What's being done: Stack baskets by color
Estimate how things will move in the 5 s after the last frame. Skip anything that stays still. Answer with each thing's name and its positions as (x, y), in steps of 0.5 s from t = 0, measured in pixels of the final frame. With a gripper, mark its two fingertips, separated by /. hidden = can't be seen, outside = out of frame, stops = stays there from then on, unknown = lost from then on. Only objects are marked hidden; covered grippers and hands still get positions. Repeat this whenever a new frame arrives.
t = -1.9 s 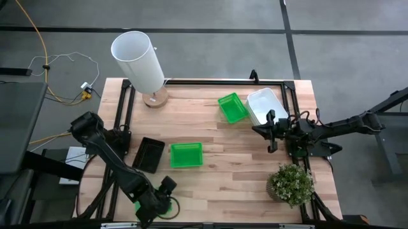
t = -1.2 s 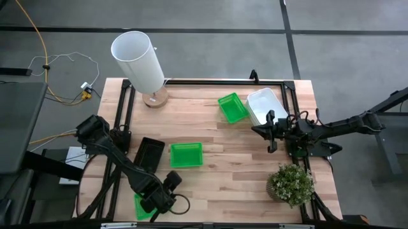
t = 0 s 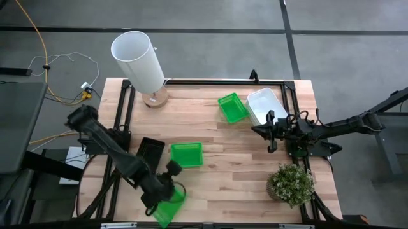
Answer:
green plastic basket: (168, 206) (173, 177) (178, 155) (179, 157) (181, 160) stops
robot's left gripper: (175, 188)/(175, 188) (181, 149)/(181, 149) (188, 142)/(188, 142) (193, 150)/(193, 150) (196, 153)/(195, 154) (200, 147)/(194, 149) (199, 131)/(197, 136) (192, 120)/(192, 120) (180, 131)/(180, 131) (164, 126)/(164, 126) (161, 128)/(161, 128)
robot's right gripper: (251, 128)/(251, 128) (251, 128)/(251, 128) (250, 129)/(250, 129) (250, 129)/(250, 129) (250, 129)/(250, 129) (250, 129)/(250, 129) (250, 129)/(250, 129) (250, 129)/(250, 129) (250, 129)/(250, 129) (250, 129)/(250, 129) (234, 120)/(234, 120)

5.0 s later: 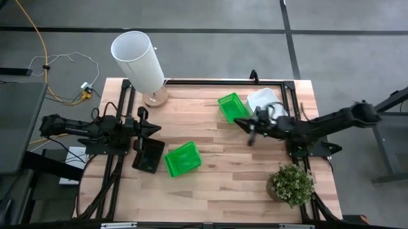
robot's right gripper: (234, 120)/(234, 120) (207, 143)/(207, 143) (200, 154)/(200, 154) (200, 159)/(200, 159) (196, 162)/(196, 162) (196, 160)/(196, 160) (193, 165)/(193, 165) (195, 156)/(195, 156) (188, 162)/(188, 162) (186, 160)/(186, 160) (186, 159)/(186, 159)

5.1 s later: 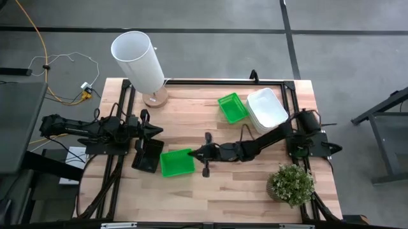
green plastic basket: (233, 107) (233, 107) (233, 107) (233, 107) (233, 107) (233, 107) (232, 107) (228, 105) (215, 107) (220, 114) (221, 121)
robot's right gripper: (187, 154)/(187, 154) (220, 130)/(220, 130) (232, 117)/(232, 117) (230, 112)/(230, 112) (229, 109)/(232, 105) (223, 116)/(229, 109) (224, 116)/(229, 111) (225, 112)/(225, 112) (209, 119)/(209, 119) (219, 127)/(219, 127) (223, 134)/(223, 134)

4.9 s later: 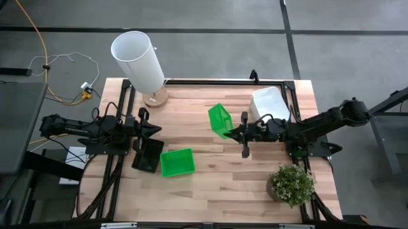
green plastic basket: (221, 121) (221, 122) (195, 142) (175, 158) (178, 157) (180, 159) stops
robot's right gripper: (223, 134)/(223, 134) (223, 134)/(223, 134) (195, 150)/(195, 150) (179, 173)/(179, 173) (182, 167)/(182, 167) (184, 171)/(184, 169) (188, 168)/(185, 156) (205, 156)/(205, 144) (222, 139)/(225, 127) (225, 130)/(229, 119) (225, 130)/(229, 119)

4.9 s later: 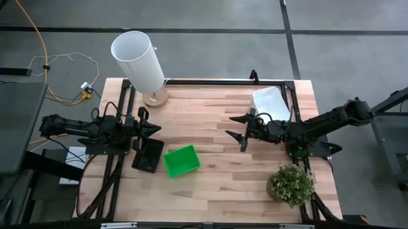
robot's right gripper: (225, 130)/(229, 119) (225, 133)/(228, 121) (225, 133)/(228, 121) (230, 131)/(233, 120) (239, 130)/(241, 118) (257, 119)/(258, 114) (260, 119)/(260, 119) (258, 126)/(258, 126) stops

